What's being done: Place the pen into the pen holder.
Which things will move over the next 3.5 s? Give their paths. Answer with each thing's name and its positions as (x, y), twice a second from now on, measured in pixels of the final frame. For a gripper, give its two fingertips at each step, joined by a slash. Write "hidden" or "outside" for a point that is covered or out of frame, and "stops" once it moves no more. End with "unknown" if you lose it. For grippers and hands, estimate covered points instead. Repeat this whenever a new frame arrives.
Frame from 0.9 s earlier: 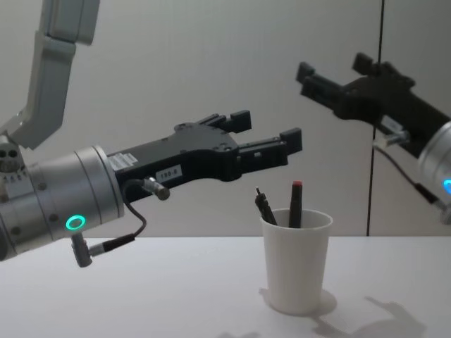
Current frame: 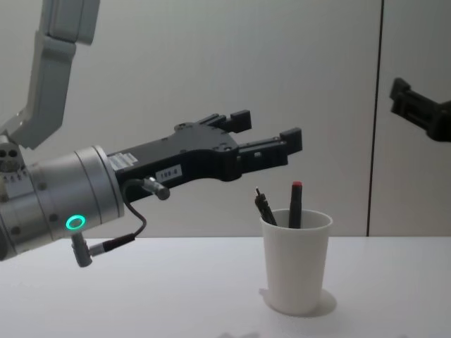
left gripper: (244, 120)/(293, 139) (243, 120)/(293, 139) (233, 127)/(285, 145) (216, 136)/(271, 154) (195, 144)/(254, 162) (172, 149)/(234, 168) (161, 150)/(224, 170) (159, 150)/(223, 169)
right gripper: (400, 88)/(450, 81) (417, 94)/(450, 88) (410, 124)/(450, 119) (400, 164)/(450, 159) (395, 184)/(450, 178) stops

